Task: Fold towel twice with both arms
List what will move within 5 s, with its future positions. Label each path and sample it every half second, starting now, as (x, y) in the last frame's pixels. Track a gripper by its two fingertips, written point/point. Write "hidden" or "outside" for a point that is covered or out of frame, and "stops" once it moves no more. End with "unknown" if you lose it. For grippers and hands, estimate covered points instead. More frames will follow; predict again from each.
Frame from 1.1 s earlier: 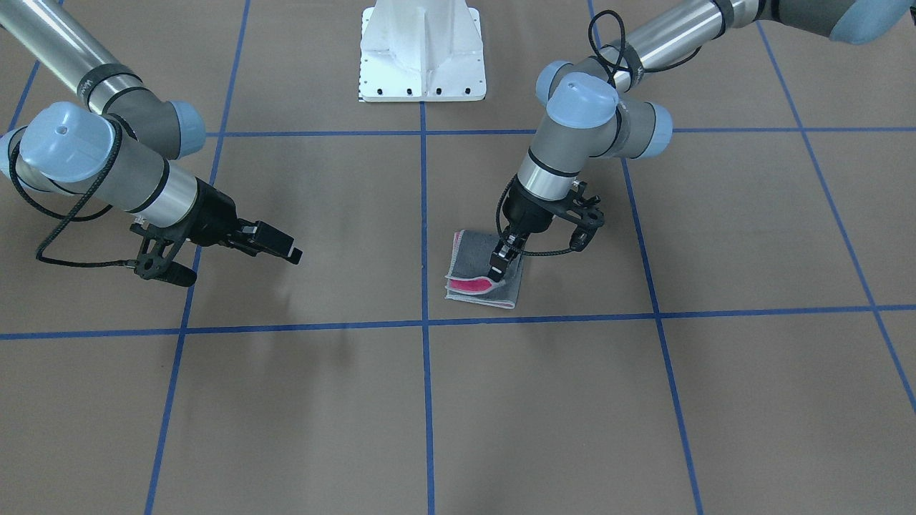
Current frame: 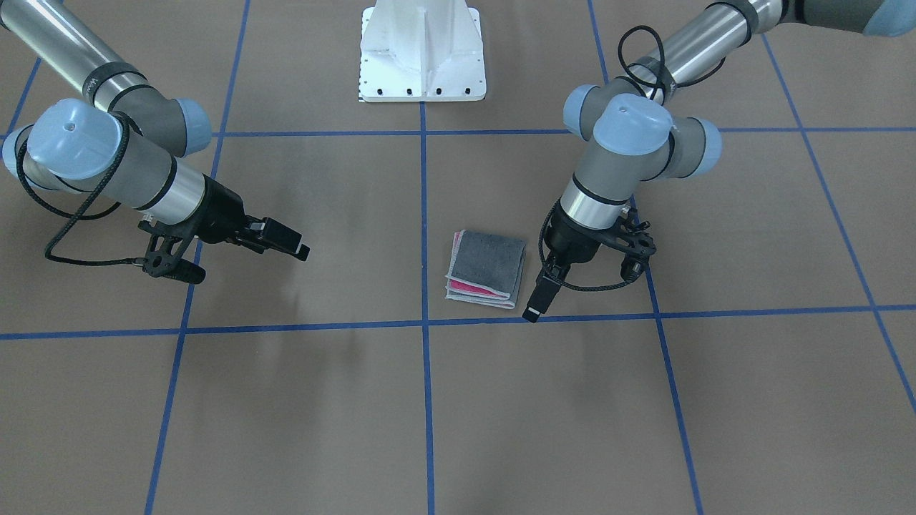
robot's left gripper: (558, 284)/(537, 315) (656, 302)/(625, 328) (824, 308)/(775, 316) outside/(899, 269) outside outside outside outside stops
robot's right gripper: (308, 256)/(268, 250) (265, 285)/(223, 278) (124, 330)/(61, 330) outside outside outside outside outside outside outside outside

